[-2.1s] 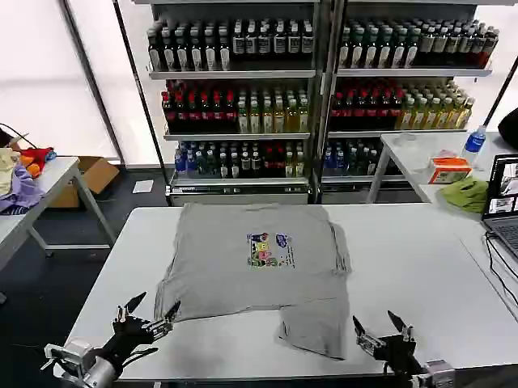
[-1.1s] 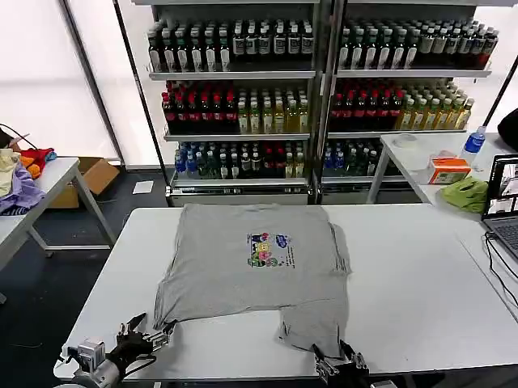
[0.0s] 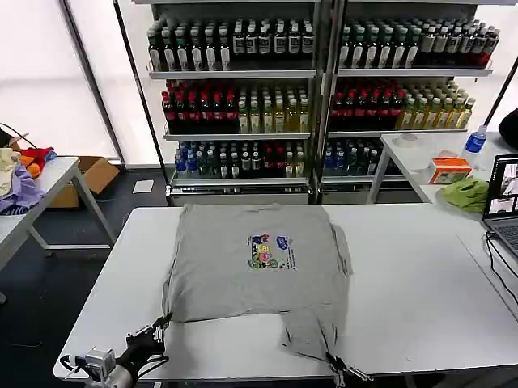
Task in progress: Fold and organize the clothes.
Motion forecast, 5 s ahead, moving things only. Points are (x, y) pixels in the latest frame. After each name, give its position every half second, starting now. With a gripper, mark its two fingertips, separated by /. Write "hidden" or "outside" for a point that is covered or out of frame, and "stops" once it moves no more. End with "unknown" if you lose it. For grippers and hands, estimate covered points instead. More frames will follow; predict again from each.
grey printed shirt: (261, 269) (262, 281) (257, 280) (257, 268) (256, 259) (256, 259) (257, 260) (256, 262) (254, 267) (248, 291) (244, 297)
robot's left gripper: (172, 313)/(172, 313) (160, 331)/(161, 331) (157, 315)/(158, 315) (166, 283)/(167, 283) (151, 261)/(176, 264) (149, 275)/(176, 279) (169, 294)/(172, 294) (171, 298)/(171, 298) (166, 307)/(166, 307) (129, 334)/(160, 338) (115, 317)/(147, 323)
robot's right gripper: (332, 354)/(332, 354) (345, 354)/(345, 354) (348, 306)/(348, 306) (337, 264)/(337, 264) (308, 249)/(334, 243) (326, 276)/(354, 271) (340, 289)/(340, 289) (336, 295)/(336, 295) (335, 307)/(335, 307) (326, 337)/(356, 331) (336, 289)/(366, 282)

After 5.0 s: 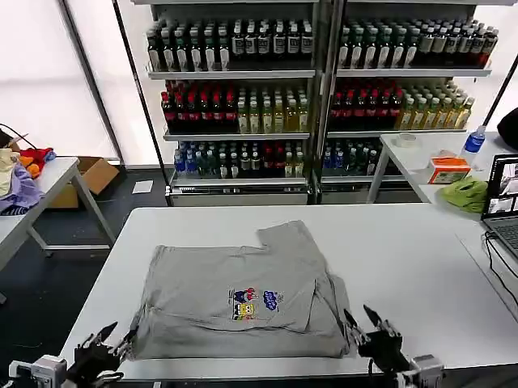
grey printed shirt: (244, 297) (244, 297) (244, 297) (244, 297) (244, 296) (244, 294) (244, 291) (242, 308) (242, 317) stops
robot's left gripper: (115, 317)/(147, 323) (135, 272)/(161, 281) (154, 248)/(176, 255) (161, 247)/(167, 249) (166, 252)/(167, 252) (167, 243)/(167, 243) (159, 242)/(160, 242) (144, 282)/(148, 283) (119, 304)/(148, 310) (127, 312)/(157, 312) (147, 314)/(151, 312)
robot's right gripper: (336, 289)/(366, 282) (308, 242)/(331, 232) (290, 227)/(310, 218) (294, 226)/(294, 226) (293, 229)/(293, 229) (290, 217)/(290, 217) (303, 220)/(303, 220) (320, 267)/(320, 267) (324, 292)/(352, 284) (342, 303)/(372, 295) (344, 305)/(373, 296)

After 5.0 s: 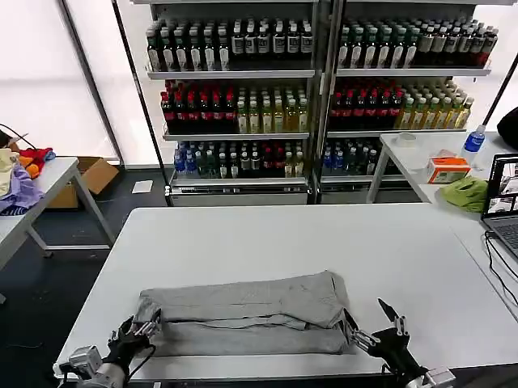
grey printed shirt: (243, 317) (244, 317) (202, 314) (150, 307) (186, 309) (197, 311) (197, 311) (198, 311) (199, 311) (176, 305) (118, 291)
robot's left gripper: (147, 314)/(151, 312) (154, 316)/(154, 316) (105, 295)/(105, 295) (62, 268)/(62, 268) (188, 278)/(189, 278) (223, 292)/(249, 294) (171, 273)/(198, 272) (144, 303)/(165, 301) (163, 306)/(163, 306) (141, 286)/(141, 285) (74, 262)/(75, 262)
robot's right gripper: (344, 305)/(373, 296) (342, 302)/(372, 293) (341, 294)/(371, 286) (340, 292)/(370, 284) (342, 295)/(373, 287) (340, 296)/(370, 288) stops

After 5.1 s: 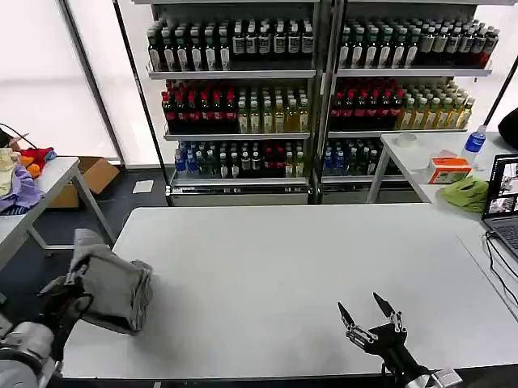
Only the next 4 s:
grey printed shirt: (107, 288) (185, 286) (231, 295) (228, 296) (224, 297) (254, 294) (273, 293) stops
robot's left gripper: (86, 257)/(87, 257) (210, 263)/(211, 263) (249, 275)/(270, 268) (210, 253)/(231, 244) (191, 245)/(212, 236) (185, 242)/(205, 232) (185, 243)/(205, 232) (171, 251)/(196, 245) (158, 269)/(190, 270)
robot's right gripper: (339, 300)/(368, 291) (340, 304)/(370, 296) (321, 296)/(348, 295) (274, 288)/(274, 288) (259, 290)/(259, 290) (281, 284)/(303, 286) (320, 265)/(346, 261) (350, 267)/(380, 262) (382, 279)/(414, 274)

